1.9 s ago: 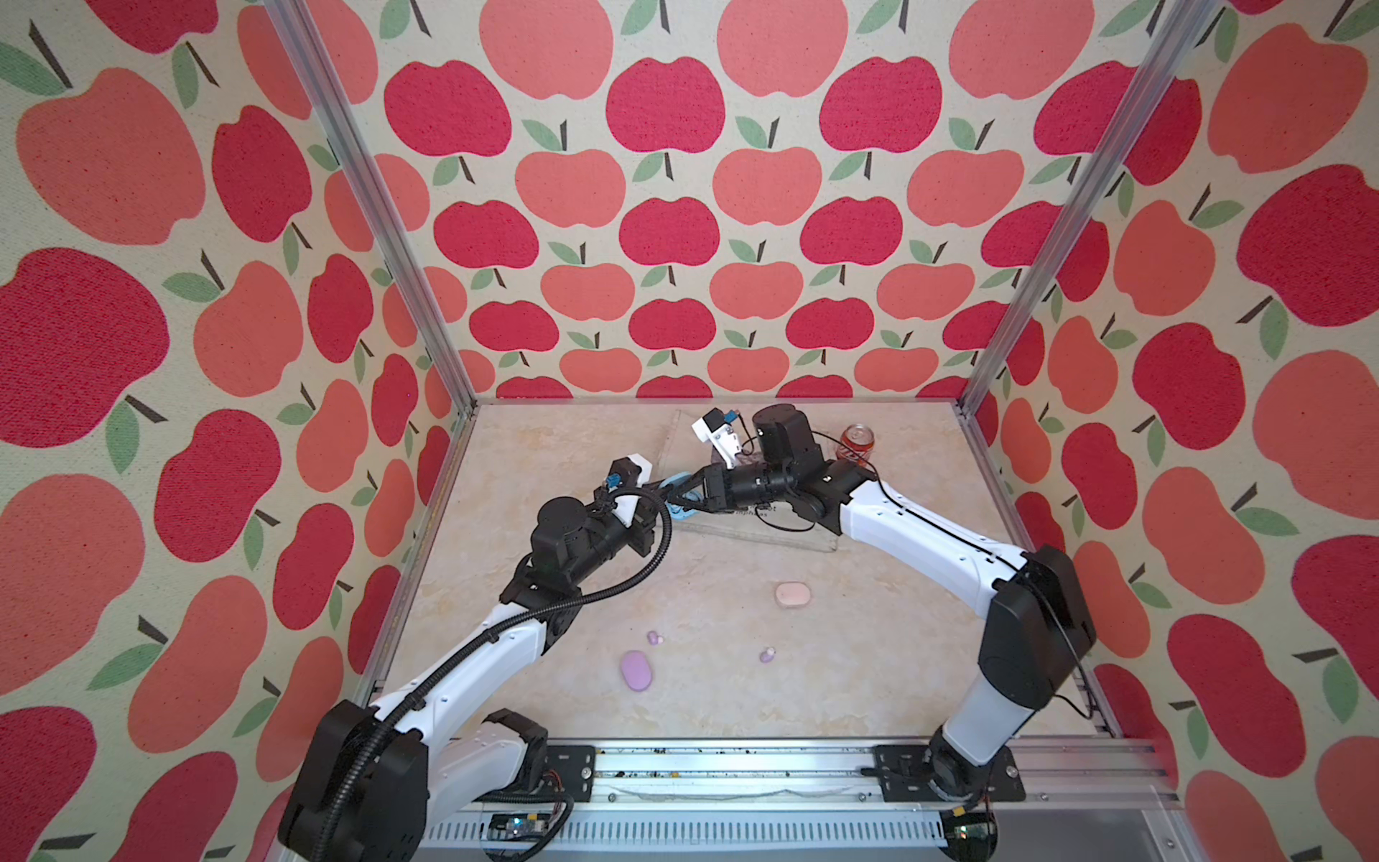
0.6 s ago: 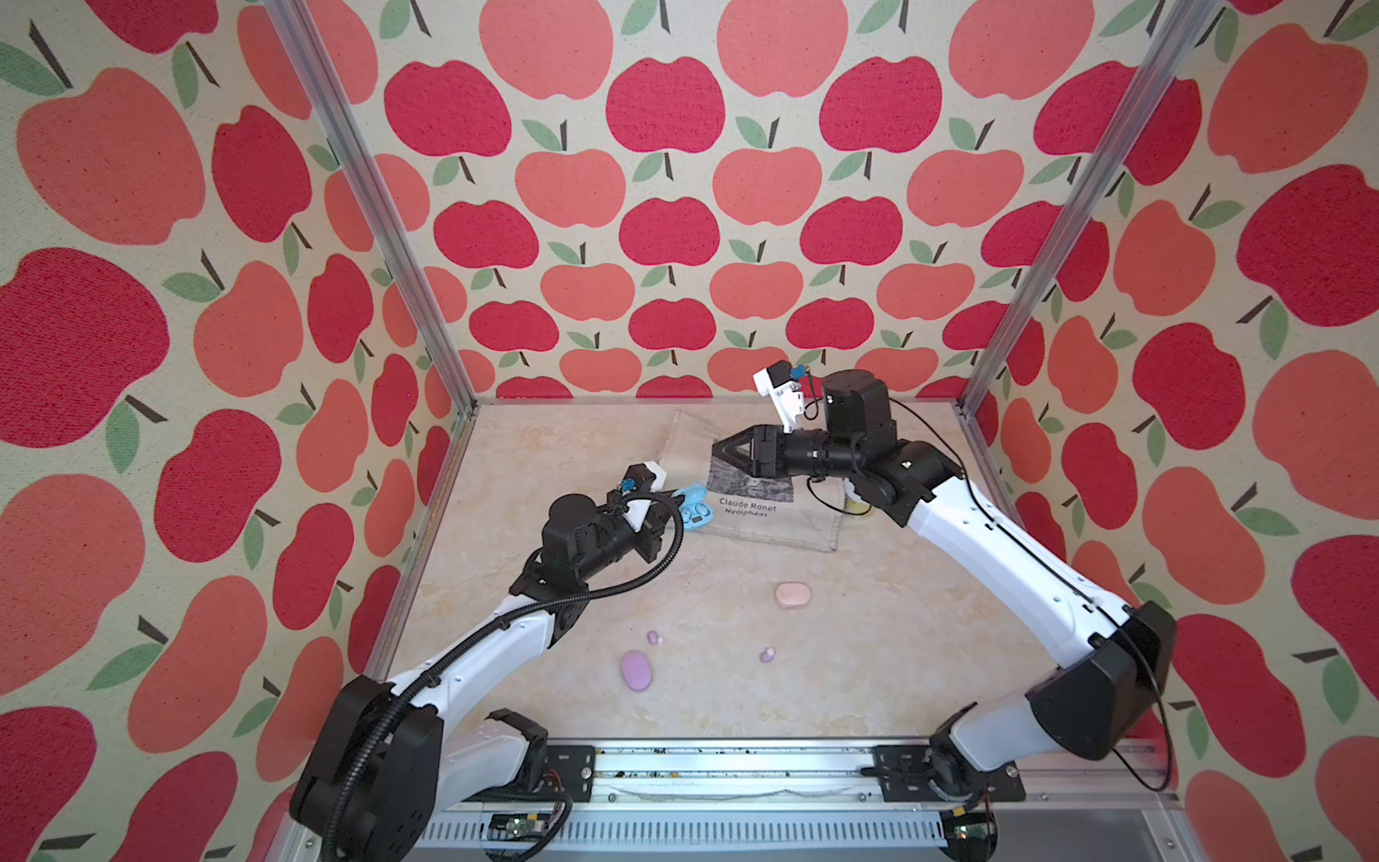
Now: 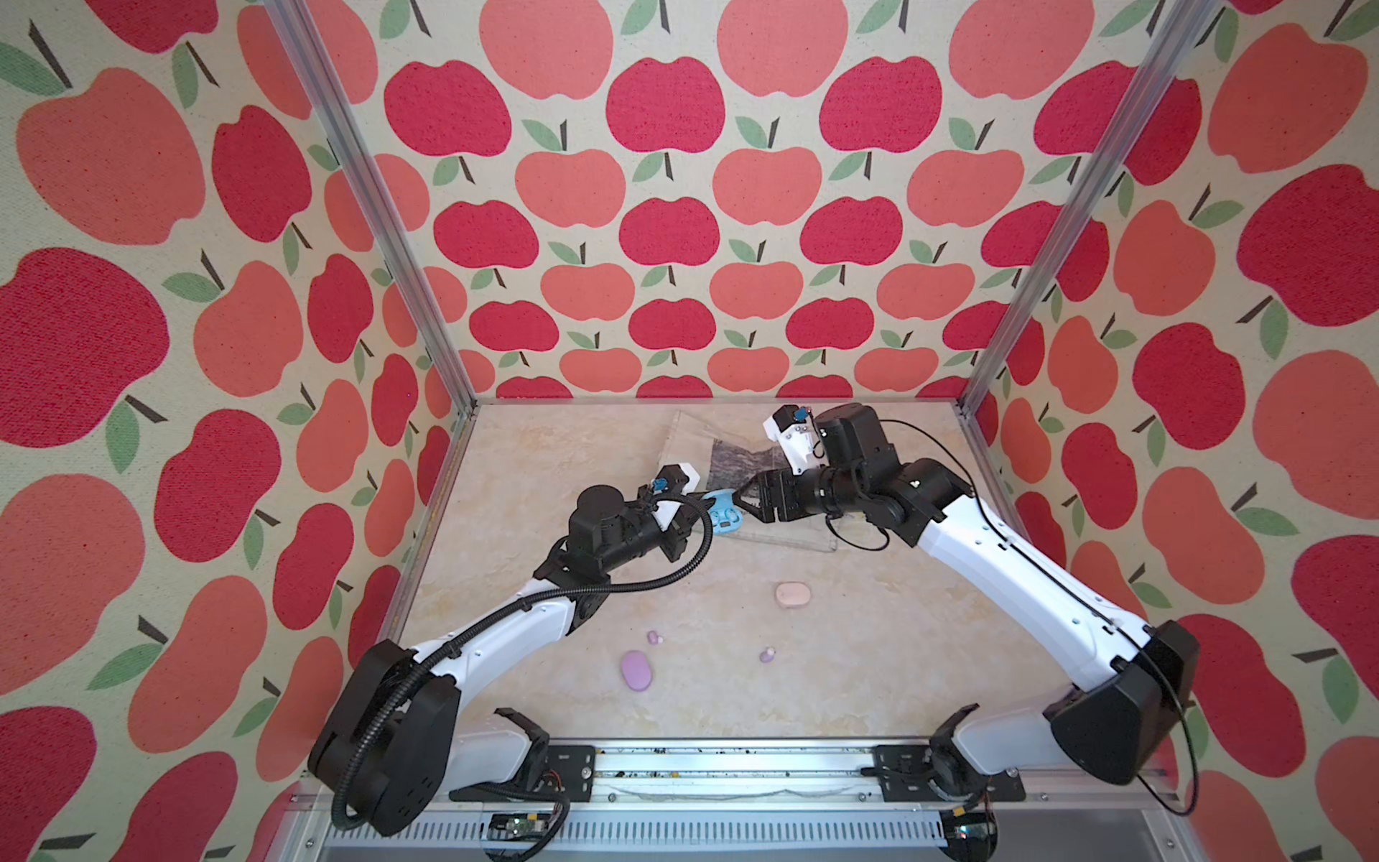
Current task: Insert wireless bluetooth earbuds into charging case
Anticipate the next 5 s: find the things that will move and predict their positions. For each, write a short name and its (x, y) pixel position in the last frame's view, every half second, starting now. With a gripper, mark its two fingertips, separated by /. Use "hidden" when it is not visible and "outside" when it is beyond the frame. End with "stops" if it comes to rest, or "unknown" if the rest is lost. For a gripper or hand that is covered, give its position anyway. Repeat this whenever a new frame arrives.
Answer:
blue earbud charging case: (722, 513) (724, 509) (719, 525) (722, 553) (728, 570) (732, 579) (735, 587) (735, 590) (735, 592) hidden hidden
robot's left gripper: (710, 495)/(713, 500) (714, 494)/(717, 498) (711, 506)/(714, 510) (717, 543)/(719, 547) (732, 563)/(734, 567) (727, 560)/(734, 578) (633, 496)/(679, 528) (575, 520)/(621, 523) (542, 534)/(577, 505) (520, 570)/(544, 526) (513, 578)/(535, 534)
robot's right gripper: (736, 499)/(766, 493) (726, 513)/(757, 507) (746, 494)/(777, 493) (760, 501)/(792, 503) (762, 500)/(794, 503) (766, 505)/(800, 508) (757, 534)/(791, 527) (736, 563)/(769, 546) (724, 570)/(757, 553) (612, 662)/(642, 628) (612, 680)/(641, 643)

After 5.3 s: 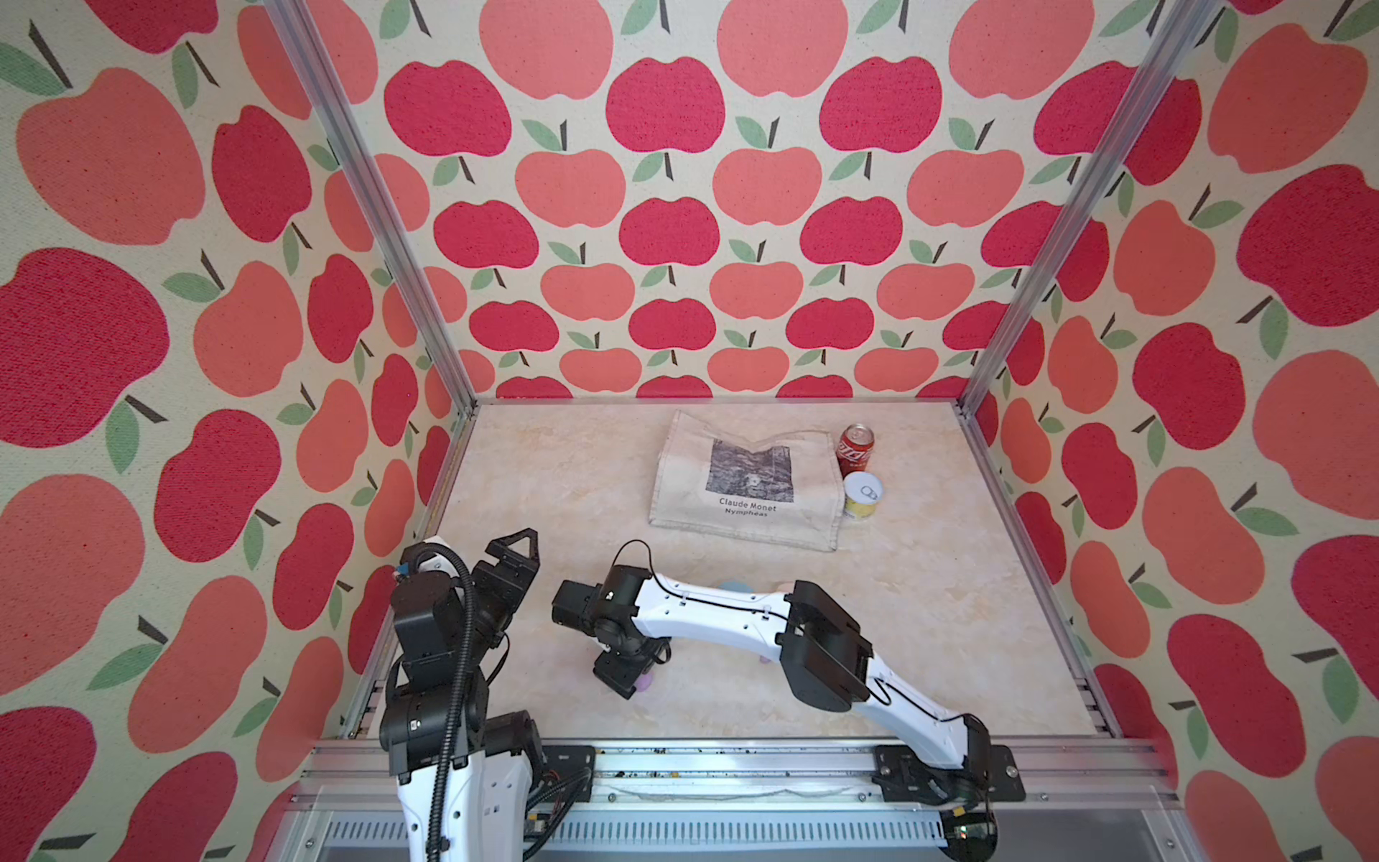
purple earbud charging case: (636, 670) hidden hidden (741, 582) (743, 578) (741, 575) (745, 578) (740, 551) (739, 549) (739, 548) (723, 535)
robot's left gripper: (512, 573)/(532, 532) (514, 572)/(532, 532) (540, 538)/(565, 516) (665, 540)/(693, 581) (716, 562)/(725, 603) (731, 563)/(735, 592) (734, 565)/(737, 579) (716, 543)/(732, 568) (720, 538)/(735, 549) (729, 536)/(735, 538) (704, 517)/(710, 516)
robot's right gripper: (624, 684)/(649, 653) (638, 672)/(653, 654) (680, 630)/(691, 612) (740, 602)/(747, 583) (744, 598)/(749, 578) (738, 597)/(743, 576) (745, 599)/(751, 579) (741, 569)/(748, 545) (731, 564)/(739, 538) (733, 555)/(743, 529) (733, 561)/(749, 516)

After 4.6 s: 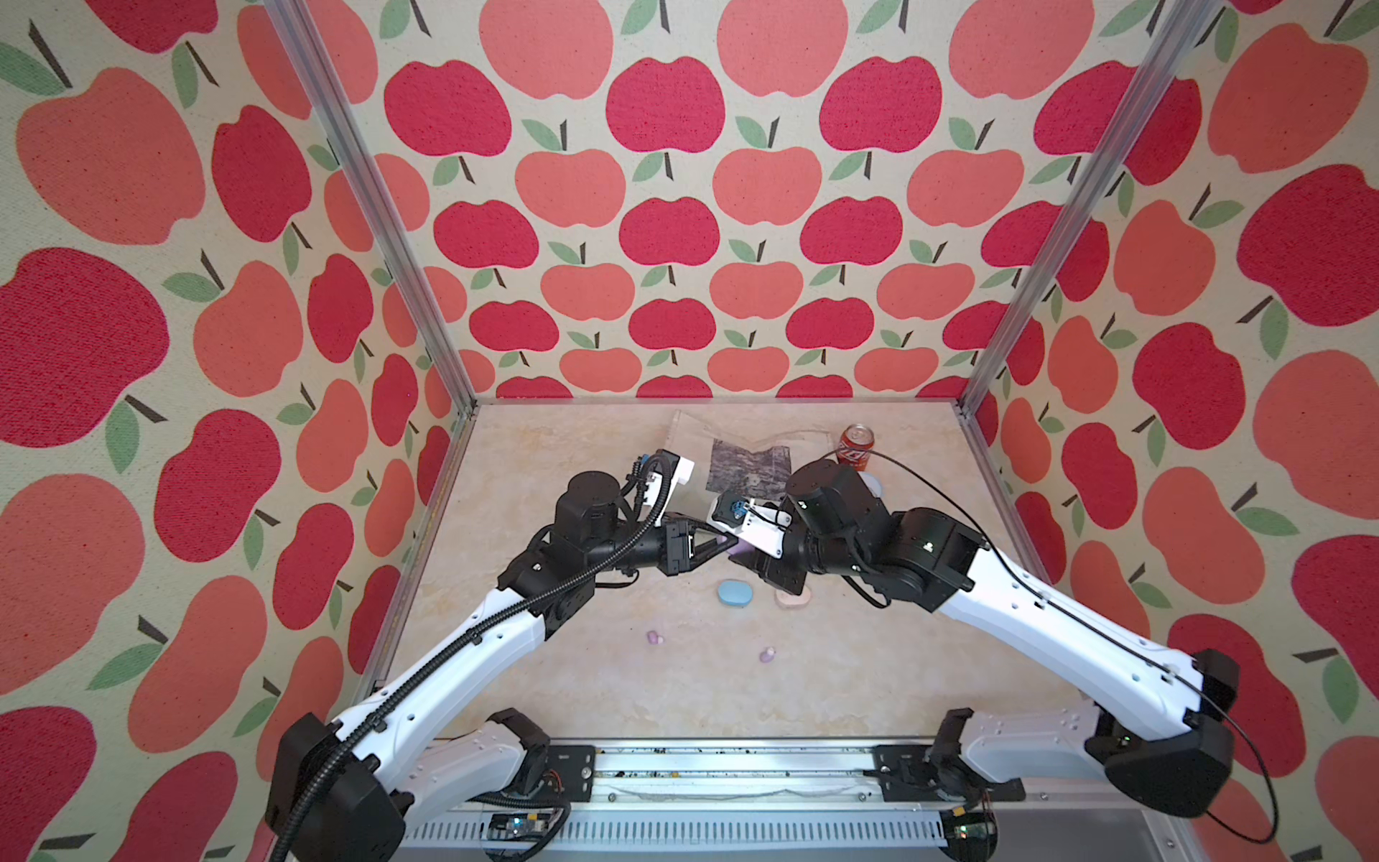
purple earbud charging case: (739, 547) (719, 532) (702, 520) (702, 526) (702, 526) (702, 526) (705, 528) (720, 540) (728, 553) stops
robot's left gripper: (729, 536)/(735, 538) (696, 511)/(702, 509) (690, 523)/(695, 519) (691, 526)/(696, 522) (690, 529)/(695, 524) (690, 529)/(695, 524) (687, 528)/(697, 520) (670, 518)/(686, 541) (717, 549)/(726, 587) (727, 548)/(733, 580) (729, 553)/(734, 577)
robot's right gripper: (733, 556)/(743, 529) (730, 564)/(746, 518) (712, 546)/(726, 504) (703, 543)/(712, 508) (701, 544)/(709, 509) (697, 545)/(703, 517) (698, 544)/(703, 522) (721, 554)/(722, 532) (734, 575)/(732, 554) stops

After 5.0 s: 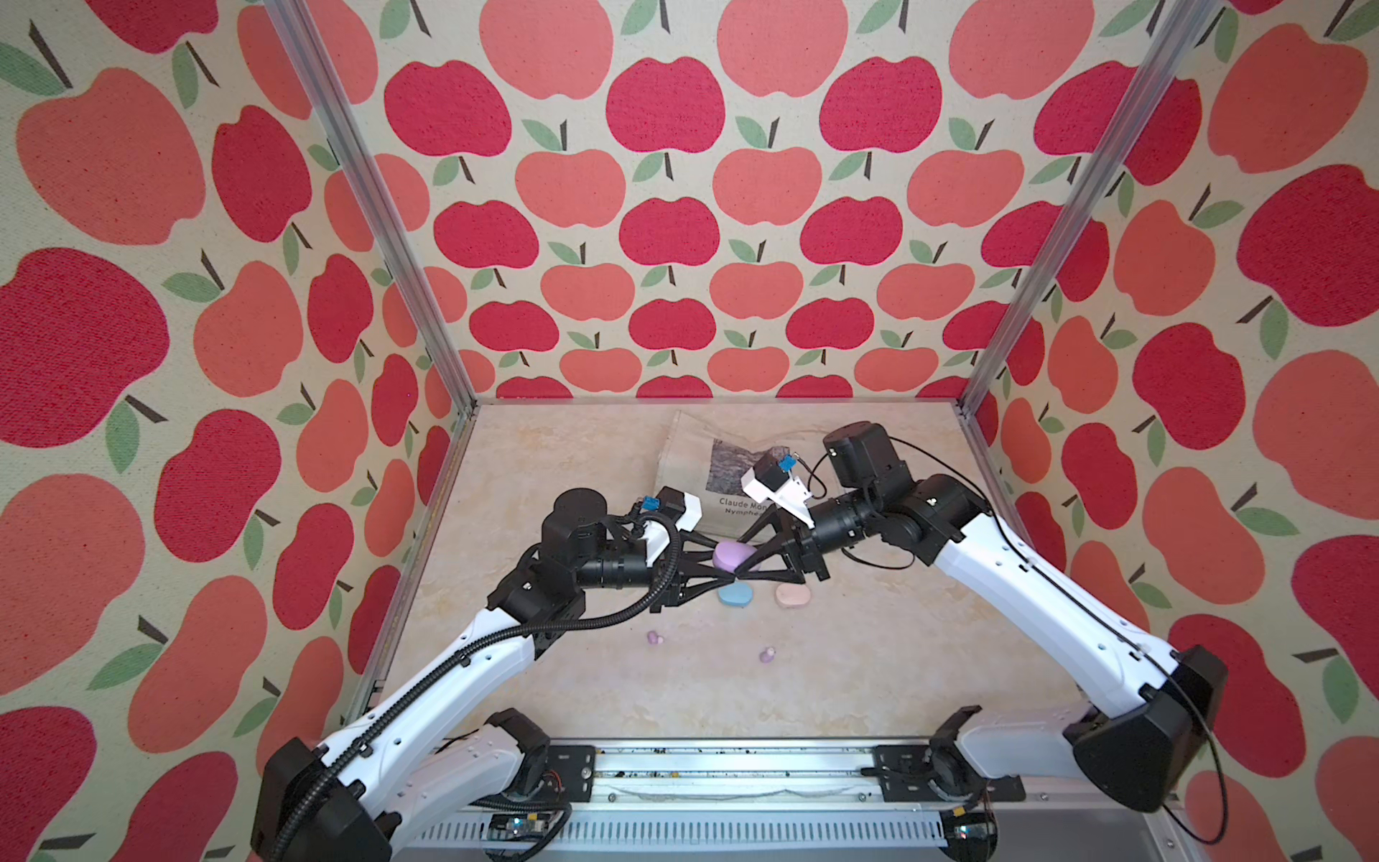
purple earbud charging case: (733, 556) (737, 556) (735, 556) (737, 552) (741, 546) (745, 544) (748, 554) (750, 566) (747, 559) (691, 530) (636, 502)
robot's left gripper: (729, 553)/(734, 577) (730, 552)/(735, 575) (728, 552)/(734, 575) (729, 554)/(734, 577) (730, 550)/(736, 573) (714, 524)/(732, 563) (708, 484)/(732, 523) (745, 512)/(757, 543) (749, 539)/(753, 550) (735, 532)/(739, 536) (617, 499)/(622, 499)
robot's right gripper: (736, 577)/(734, 557) (738, 578)/(737, 547) (741, 562)/(742, 530) (743, 551)/(749, 518) (747, 537)/(749, 529) (759, 531)/(760, 527) (758, 544)/(759, 540) (760, 554)/(761, 549) (763, 550)/(764, 546) (762, 546)/(771, 525) (779, 511)/(795, 497)

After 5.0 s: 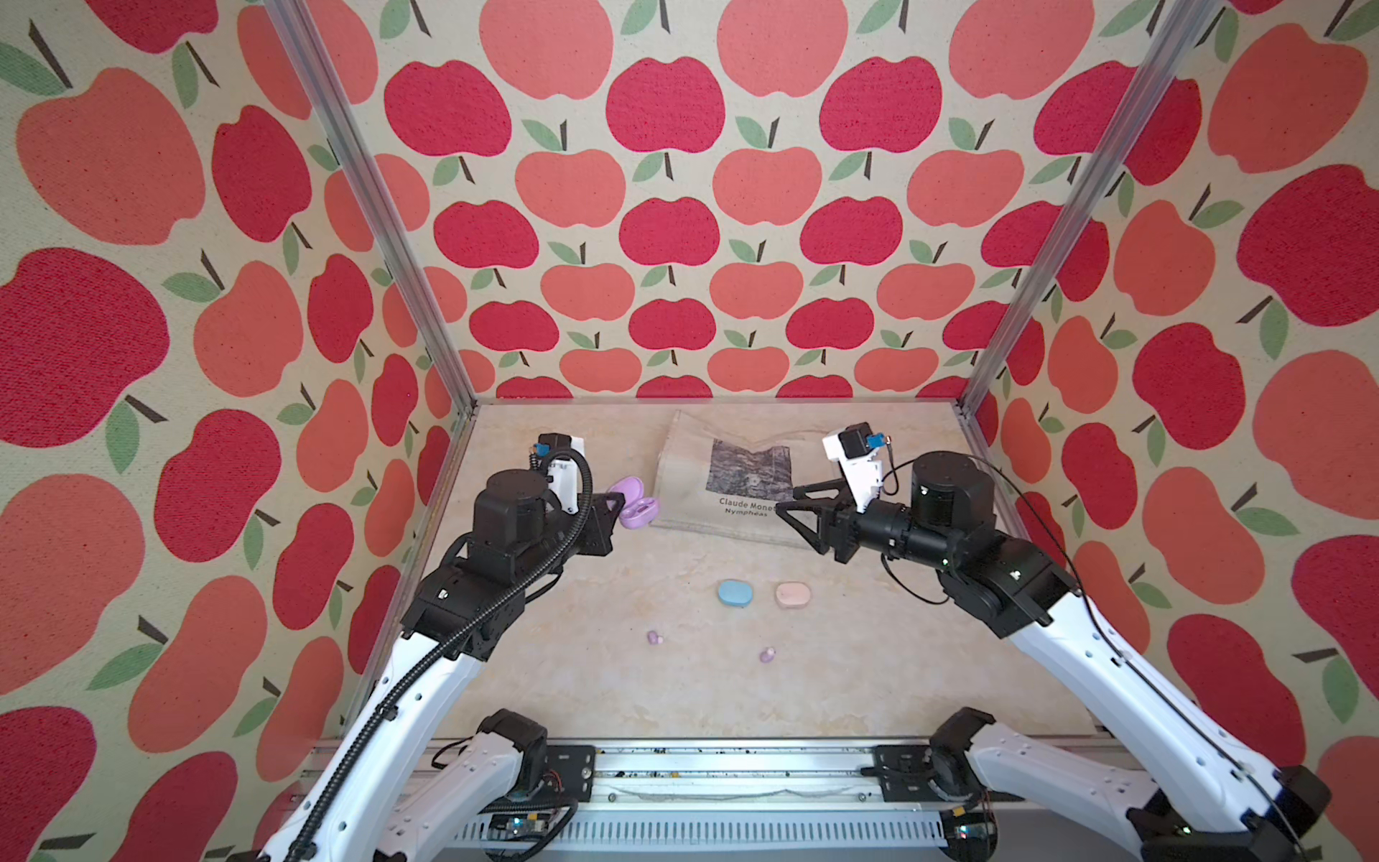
purple earbud charging case: (636, 502) (595, 530) (555, 557) (547, 559) (551, 557) (569, 553) (622, 541) (673, 538) (686, 525) stops
purple earbud: (653, 636) hidden hidden hidden hidden hidden hidden hidden (709, 513) (700, 515) (697, 518)
robot's left gripper: (617, 499)/(622, 499) (550, 538)/(556, 537) (526, 562)/(531, 559) (530, 560)/(535, 557) (530, 560)/(535, 558) (545, 553)/(551, 552) (610, 528)/(615, 530) (663, 518)/(667, 523) (675, 507)/(679, 511) (684, 500)/(688, 505) (685, 502)/(689, 507)
robot's right gripper: (779, 511)/(795, 497) (687, 612)/(702, 591) (647, 624)/(660, 604) (645, 635)/(657, 618) (645, 641)/(650, 633) (651, 637)/(655, 631) (699, 547)/(703, 544) (730, 505)/(734, 502) (713, 514)/(716, 512) (704, 515)/(707, 514) (699, 519)/(702, 518)

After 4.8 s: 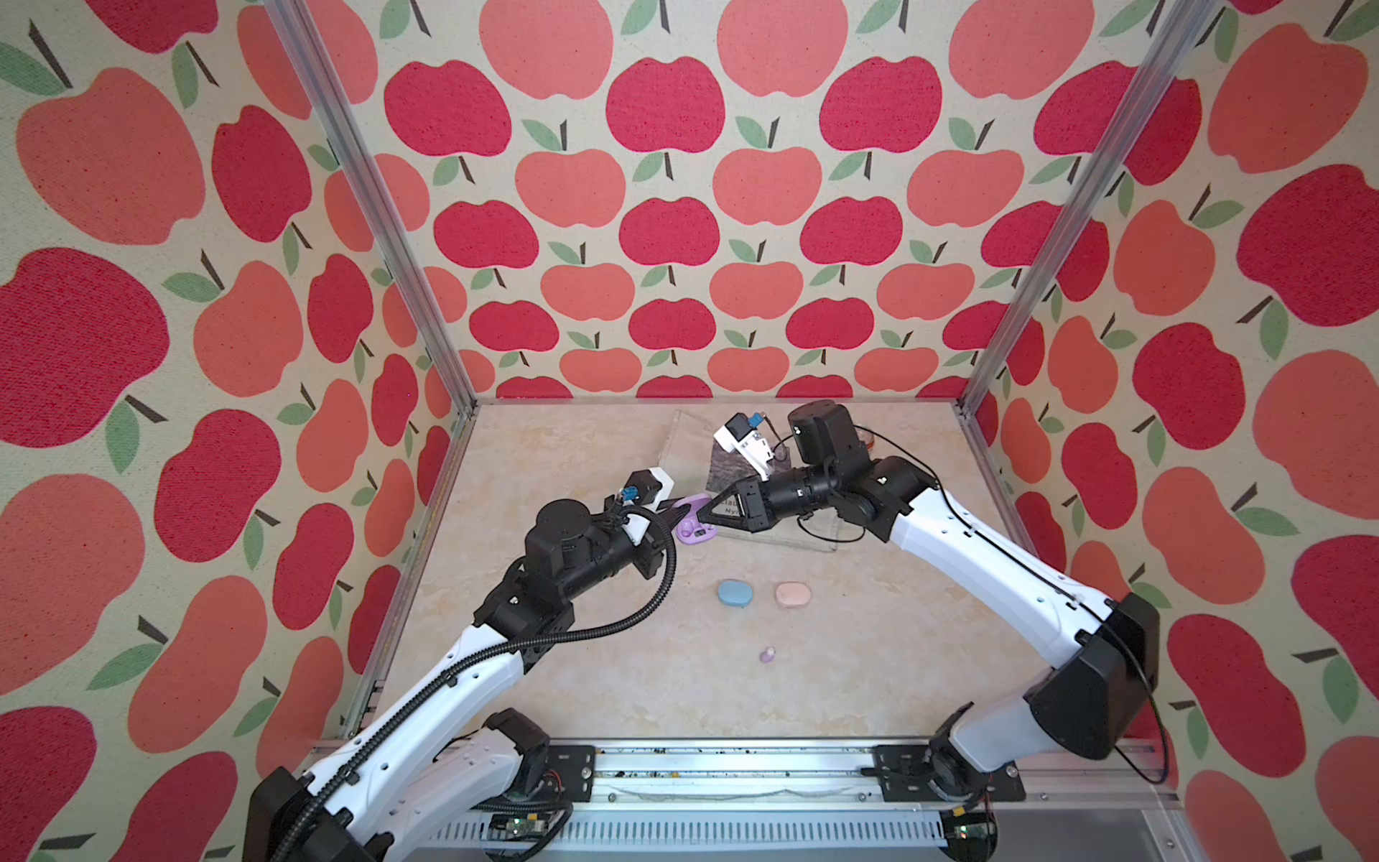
purple earbud charging case: (694, 519) (698, 521) (701, 522) (705, 524) (700, 515) (698, 513) (696, 513) (694, 513) (677, 511) (660, 519) (646, 528)
purple earbud: (696, 517) (698, 520) (701, 523) (702, 526) (698, 522) (696, 519) (694, 519) (692, 519) (674, 518) (659, 526) (646, 534)
robot's left gripper: (684, 502)/(689, 507) (685, 503)/(689, 507) (685, 502)/(689, 506) (696, 506)/(701, 511) (689, 499)/(693, 503) (686, 497)/(691, 501) (686, 497)/(691, 501) (686, 498)/(690, 502) (664, 493)/(669, 497) (641, 507)/(646, 510) (631, 515)/(636, 518)
robot's right gripper: (700, 518)/(703, 517) (698, 521)/(704, 518) (701, 515)/(712, 509) (707, 501)/(720, 493) (729, 492)/(744, 485) (707, 512)/(721, 506) (702, 512)/(716, 506) (701, 514)/(716, 507) (765, 521)/(784, 517) (764, 649)/(768, 625) (764, 670)/(758, 647)

